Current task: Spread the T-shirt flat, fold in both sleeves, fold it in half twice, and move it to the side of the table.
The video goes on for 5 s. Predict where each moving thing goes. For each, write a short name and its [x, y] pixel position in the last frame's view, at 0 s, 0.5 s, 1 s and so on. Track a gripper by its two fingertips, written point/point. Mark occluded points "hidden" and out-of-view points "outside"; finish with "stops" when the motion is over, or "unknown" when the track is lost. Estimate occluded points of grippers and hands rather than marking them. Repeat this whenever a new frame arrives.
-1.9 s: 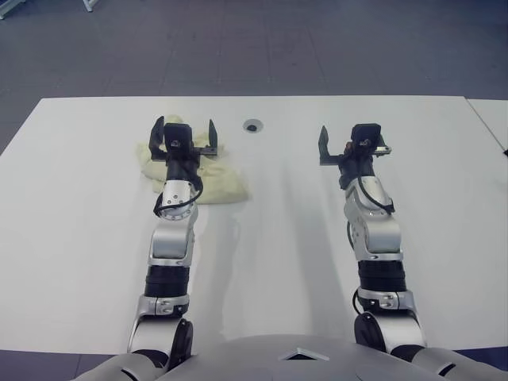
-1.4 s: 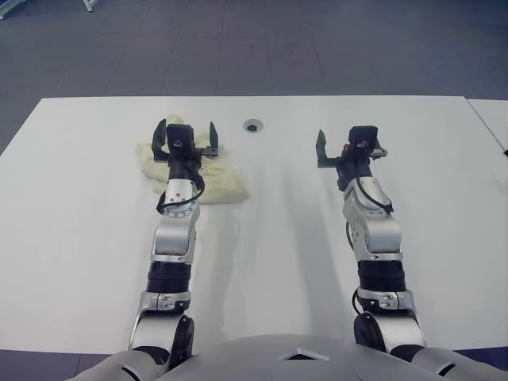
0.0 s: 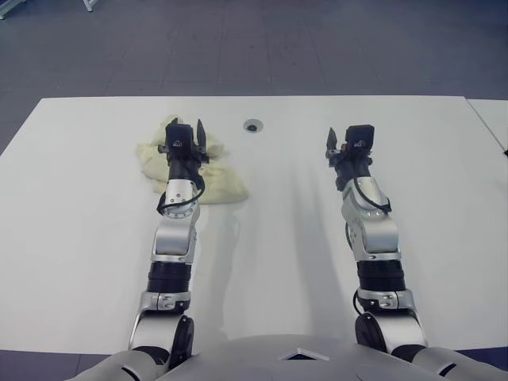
pale yellow T-shirt: [190, 167] [190, 167] [208, 170] [244, 189] [266, 200] [267, 196] [272, 179] [272, 183] stops
left gripper: [177, 117]/[198, 118] [132, 132]/[166, 143] [149, 136]/[183, 162] [192, 147]/[219, 177] [219, 155]/[240, 187] [216, 146]/[239, 179] [210, 112]/[237, 150] [252, 144]/[254, 188] [280, 171]/[262, 214] [285, 190]/[259, 222] [280, 211]/[266, 224]
right gripper: [331, 127]/[352, 128] [324, 127]/[362, 127] [308, 137]/[355, 129] [302, 189]/[327, 176] [296, 218]/[306, 207] [299, 199]/[302, 196] [310, 159]/[313, 153] [316, 177]/[316, 170] [317, 187]/[314, 180] [310, 184]/[307, 178] [307, 185]/[304, 179]

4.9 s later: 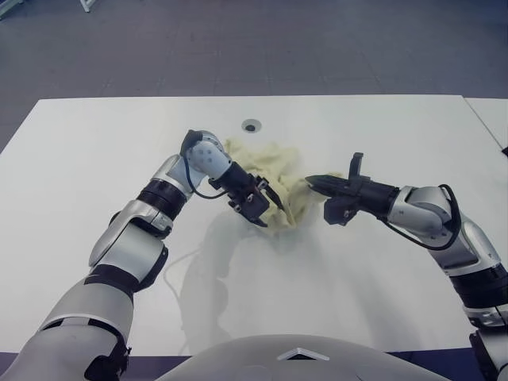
pale yellow T-shirt: [271, 186] [271, 187] [279, 152] [279, 103] [279, 53] [289, 42] [296, 75] [299, 189] [306, 228] [311, 237] [314, 237]
left gripper: [284, 210]/[268, 226] [265, 213]/[262, 216] [223, 114]/[222, 117] outside outside outside [210, 30]/[209, 38] [231, 198]/[229, 203] [229, 251]/[226, 263] [228, 248]/[225, 270] [240, 219]/[238, 251]
right gripper: [308, 185]/[305, 179] [305, 185]/[302, 179] [344, 125]/[345, 117] outside outside outside [381, 26]/[385, 15] [363, 227]/[364, 220] [366, 277]/[363, 263] [372, 267]/[372, 244] [376, 244]/[384, 213]

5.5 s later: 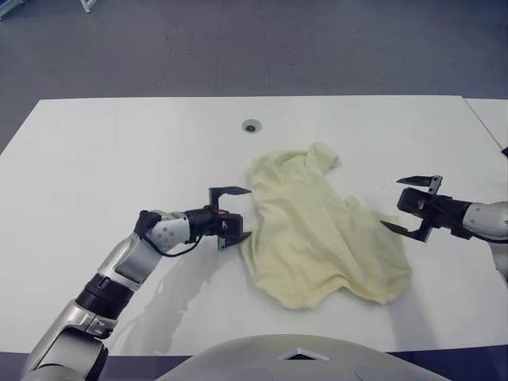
pale yellow T-shirt: [316, 237] [301, 243] [289, 248] [288, 252] [290, 254] [291, 256] [290, 256] [286, 256] [283, 252] [285, 244] [286, 237]
left gripper: [252, 191]/[252, 233] [220, 205]/[216, 247] [201, 188]/[198, 233] [229, 80]/[244, 131] [237, 97]/[251, 142] [244, 114]/[257, 153] [235, 123]/[248, 160] [213, 129]/[226, 165] [199, 96]/[221, 133] [216, 102]/[236, 138] [220, 118]/[237, 153]
right gripper: [379, 221]/[396, 181] [386, 218]/[405, 177] [381, 218]/[401, 177] [341, 227]/[359, 190] [345, 235]/[358, 196] [348, 243]/[357, 202] [348, 246]/[355, 204] [346, 244]/[357, 205] [339, 190]/[364, 158] [329, 156]/[354, 124] [324, 151]/[348, 117]

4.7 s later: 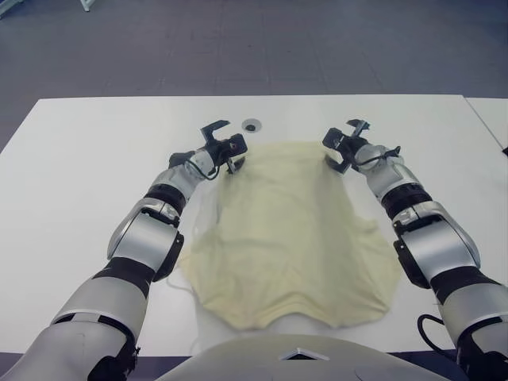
pale yellow T-shirt: [287, 240] [285, 235] [283, 230] [282, 228] [282, 228] [282, 229] [282, 229] [282, 228] [280, 225] [287, 225] [288, 225]
left gripper: [229, 122]/[245, 157] [214, 116]/[231, 151] [198, 110]/[218, 145] [185, 138]/[210, 167] [174, 188]/[204, 208] [163, 239]/[199, 249] [169, 250]/[191, 251] [184, 249]/[187, 249] [175, 231]/[177, 233] [224, 242]/[227, 245] [236, 239]/[240, 249]
right gripper: [325, 156]/[346, 122] [322, 147]/[349, 114] [319, 139]/[351, 106] [326, 151]/[362, 124] [340, 178]/[379, 161] [354, 204]/[396, 197] [357, 204]/[400, 199] [354, 202]/[398, 195] stops

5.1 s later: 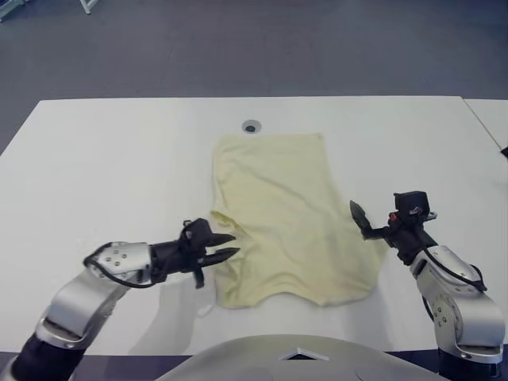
pale yellow T-shirt: [288, 225] [288, 225] [289, 222] [289, 219] [273, 206] [276, 206] [275, 213] [276, 217] [276, 217] [276, 217] [272, 216]
left gripper: [236, 237]/[240, 248] [202, 213]/[215, 236] [210, 190]/[226, 218] [217, 167]/[237, 201] [193, 159]/[222, 187] [190, 216]/[207, 255] [190, 229]/[206, 271] [195, 235]/[213, 275] [194, 230]/[212, 270] [194, 226]/[211, 267] [196, 221]/[213, 262]
right gripper: [350, 200]/[394, 194] [352, 202]/[395, 195] [350, 200]/[394, 192] [348, 198]/[392, 190] [349, 215]/[389, 206] [353, 217]/[383, 209] [360, 215]/[389, 206] [369, 215]/[409, 216] [361, 231]/[380, 234] [356, 233]/[359, 234] [324, 233]/[328, 233]

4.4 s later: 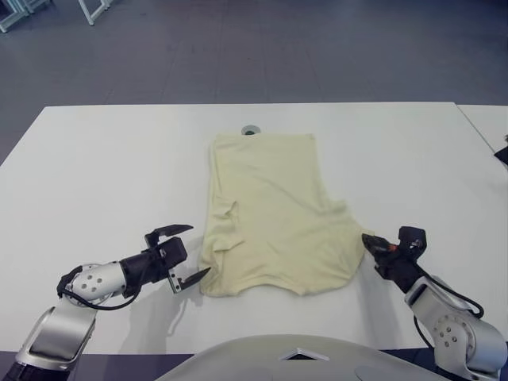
left gripper: [194, 227]/[211, 268] [195, 222]/[213, 263] [197, 217]/[214, 258] [191, 215]/[210, 254] [179, 242]/[200, 266] [169, 230]/[189, 259] [180, 231]/[191, 270] [204, 257]/[200, 286] [209, 263]/[205, 283] [213, 265]/[206, 281] [209, 271]/[205, 280]
right gripper: [362, 233]/[365, 234] [331, 233]/[334, 233] [299, 233]/[302, 232] [312, 226]/[326, 217] [332, 252]/[352, 248] [352, 256]/[383, 242] [359, 270]/[382, 234] [341, 291]/[340, 251] [339, 281]/[334, 243] [337, 276]/[330, 249] [334, 272]/[328, 261]

